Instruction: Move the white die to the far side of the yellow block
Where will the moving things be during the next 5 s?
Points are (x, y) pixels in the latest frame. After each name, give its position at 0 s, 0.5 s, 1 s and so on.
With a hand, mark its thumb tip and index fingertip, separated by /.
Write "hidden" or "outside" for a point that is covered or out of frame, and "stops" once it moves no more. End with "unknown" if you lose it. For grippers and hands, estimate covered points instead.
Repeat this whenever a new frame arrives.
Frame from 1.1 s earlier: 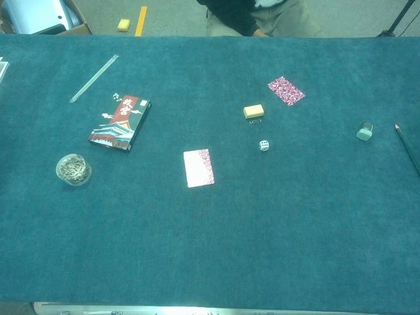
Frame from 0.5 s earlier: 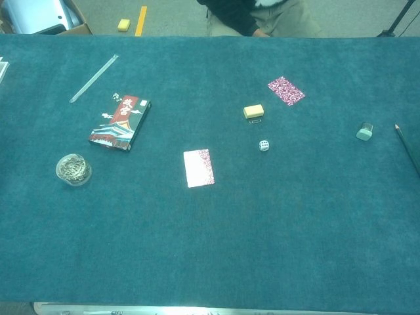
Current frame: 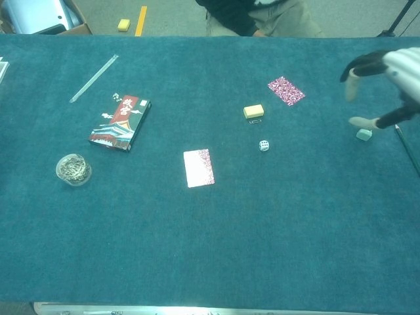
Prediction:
white die: (264, 146) (264, 146) (264, 146) (264, 146) (264, 146) (265, 142) (272, 126) (276, 115) (231, 103) (238, 99) (238, 99)
five-fingered robot hand: (350, 121)/(350, 98) (295, 133)/(291, 116) (269, 133)/(266, 123) (263, 145)/(261, 134) (263, 151)/(262, 138) (263, 148)/(263, 137) (272, 132)/(269, 122) (281, 118)/(277, 99) (266, 93)/(250, 35) (281, 96)/(262, 41) (336, 100)/(322, 42)

